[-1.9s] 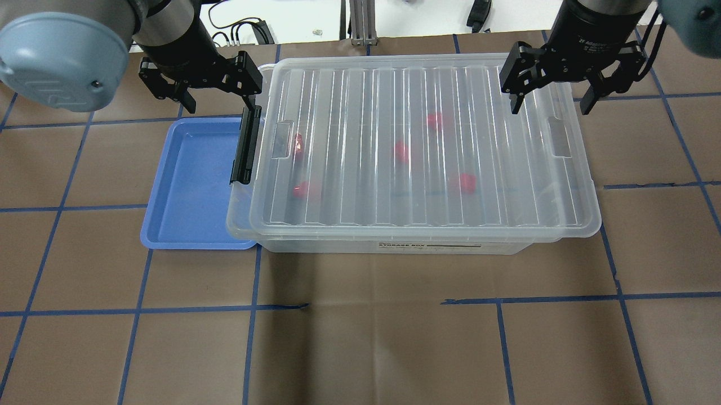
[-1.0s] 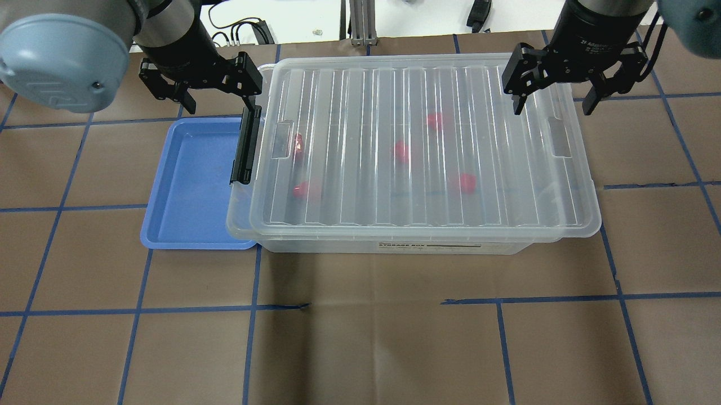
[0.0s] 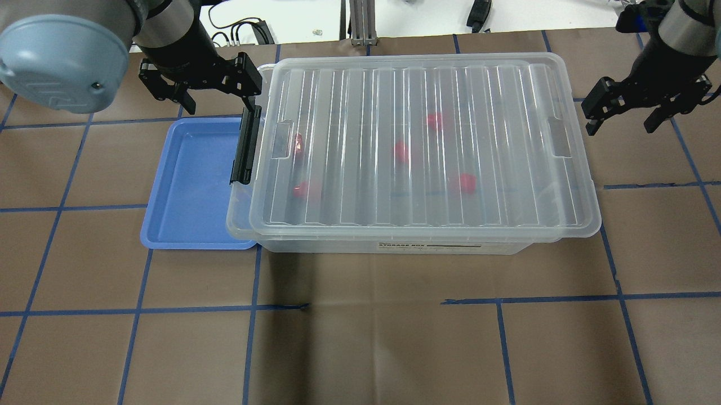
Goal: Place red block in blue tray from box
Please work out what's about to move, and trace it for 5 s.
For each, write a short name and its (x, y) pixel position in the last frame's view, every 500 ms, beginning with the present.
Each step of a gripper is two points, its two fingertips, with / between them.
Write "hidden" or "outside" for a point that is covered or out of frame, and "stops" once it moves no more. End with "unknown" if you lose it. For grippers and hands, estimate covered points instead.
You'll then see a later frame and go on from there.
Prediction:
clear plastic box lid: (421, 144) (421, 144) (421, 144) (433, 143) (468, 144) (508, 146) (521, 146) stops
robot's left gripper: (197, 110)/(250, 106) (197, 110)/(251, 107) (197, 110)/(251, 107) (197, 110)/(251, 107) (197, 110)/(251, 107) (197, 111)/(251, 107) (198, 111)/(252, 108) (207, 106)/(254, 119) (232, 104)/(257, 135) (258, 112)/(265, 148) (289, 125)/(289, 161)
robot's right gripper: (591, 131)/(645, 129) (577, 160)/(627, 158) (573, 165)/(621, 161) (586, 164)/(633, 158) (621, 166)/(669, 159) (666, 174)/(718, 168) (687, 176)/outside (716, 148)/outside (671, 92)/outside (557, 79)/(624, 86) (516, 102)/(581, 108)

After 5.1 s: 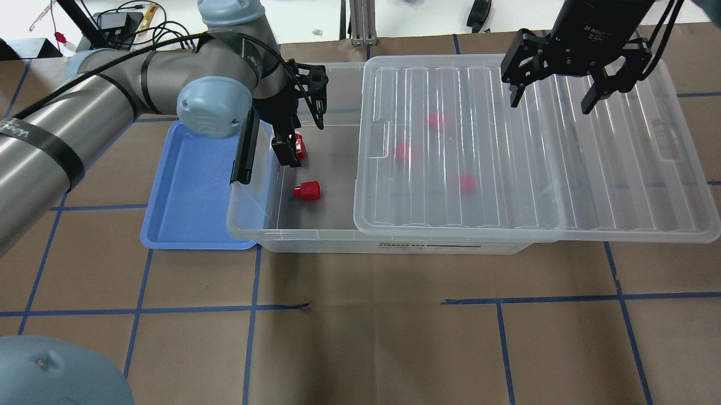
red block: (306, 190) (306, 190) (306, 190) (306, 185) (306, 178) (282, 163) (239, 144) (190, 143) (175, 158) (186, 171) (209, 178)
robot's left gripper: (295, 129)/(296, 164) (306, 149)/(303, 184) (310, 165)/(306, 197) (313, 173)/(309, 202) (313, 180)/(311, 192) (300, 156)/(300, 170) (245, 138)/(247, 153) (192, 138)/(192, 153) (178, 152)/(175, 166) (192, 168)/(188, 181) (217, 173)/(215, 186)
robot's right gripper: (515, 104)/(580, 110) (514, 106)/(579, 112) (516, 108)/(581, 114) (516, 109)/(581, 114) (516, 109)/(581, 114) (516, 109)/(581, 114) (551, 105)/(615, 106) (676, 108)/outside outside (717, 166)/outside (693, 169)/outside

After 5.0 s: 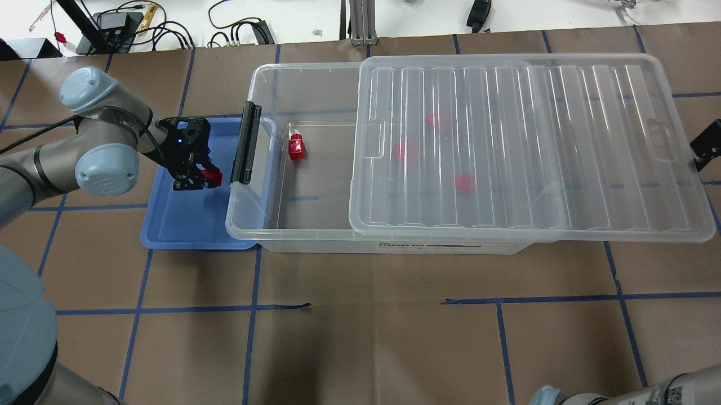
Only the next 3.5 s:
clear plastic box lid: (522, 145) (490, 147) (455, 147) (437, 147) (420, 146) (412, 146) stops
robot's left gripper: (216, 173)/(213, 186) (220, 174)/(218, 188) (212, 155)/(207, 189) (198, 140)/(199, 176) (207, 131)/(221, 166) (207, 132)/(235, 159) (179, 127)/(223, 141) (174, 122)/(228, 116)
robot's right gripper: (696, 169)/outside (663, 175)/(713, 176) (627, 177)/(676, 179) (598, 175)/(645, 176) (583, 173)/(629, 171) (596, 134)/(649, 133) (524, 107)/(584, 111) (506, 107)/(566, 112)

